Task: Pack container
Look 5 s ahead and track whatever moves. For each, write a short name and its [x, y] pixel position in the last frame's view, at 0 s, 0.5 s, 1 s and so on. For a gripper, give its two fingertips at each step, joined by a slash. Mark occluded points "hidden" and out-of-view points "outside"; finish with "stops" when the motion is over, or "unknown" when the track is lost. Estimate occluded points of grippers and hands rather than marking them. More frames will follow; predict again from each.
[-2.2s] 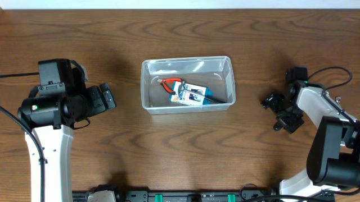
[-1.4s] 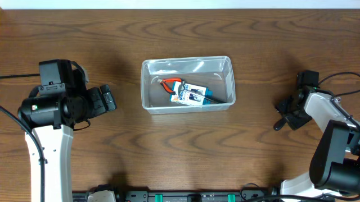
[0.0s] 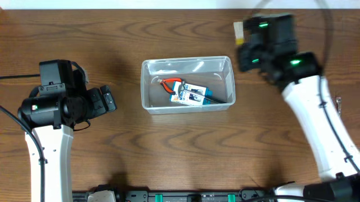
black and yellow screwdriver: [240, 42] hidden hidden hidden [206, 77] stops
small silver wrench: [339, 118] [339, 118] [339, 118] [339, 118] hidden [339, 118] [339, 118] [339, 118] [338, 118] [337, 117] [328, 105]
robot's right gripper: [234, 52]/[237, 51] [201, 77]/[202, 75] [201, 97]/[204, 82] [219, 64]/[238, 49] [325, 73]/[356, 80] [337, 106]/outside [332, 110]/[355, 119] [329, 111]/[351, 119] [334, 113]/[346, 117] [339, 114]/[341, 115] [330, 109]/[332, 109]

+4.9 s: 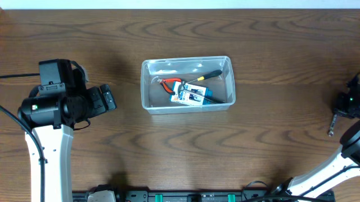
small silver wrench: [335, 116] [299, 61] [234, 72] [192, 81] [196, 86] stops
robot's left gripper: [82, 109]/[112, 98] [82, 109]/[112, 98] [83, 110]/[112, 100] [83, 110]/[112, 100] [83, 111]/[112, 100] [75, 57]/[109, 52] [79, 48]/[115, 53] [77, 92]/[117, 100] [63, 126]/[105, 128] [65, 130]/[106, 133] [73, 146]/[110, 150]
robot's right gripper: [336, 112]/[338, 113] [297, 53]/[299, 52] [187, 55]/[188, 53] [180, 80]/[181, 79] [180, 84]/[182, 78] [213, 20]/[239, 6] [289, 20]/[322, 20] [282, 79]/[321, 77] [266, 132]/[299, 128] [265, 142]/[297, 137] [270, 141]/[305, 137]

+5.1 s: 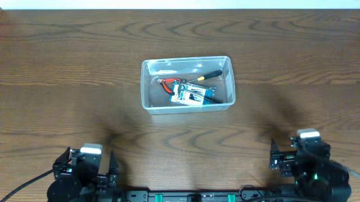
robot's left gripper: [74, 149]/[111, 153] [75, 152]/[111, 156] [75, 152]/[111, 157] [75, 152]/[111, 157] [75, 152]/[111, 157] [79, 130]/[117, 135] [101, 114]/[134, 119] [108, 115]/[137, 119] stops
robot's right gripper: [272, 137]/[308, 134] [268, 112]/[303, 110] [261, 113]/[293, 111] stops

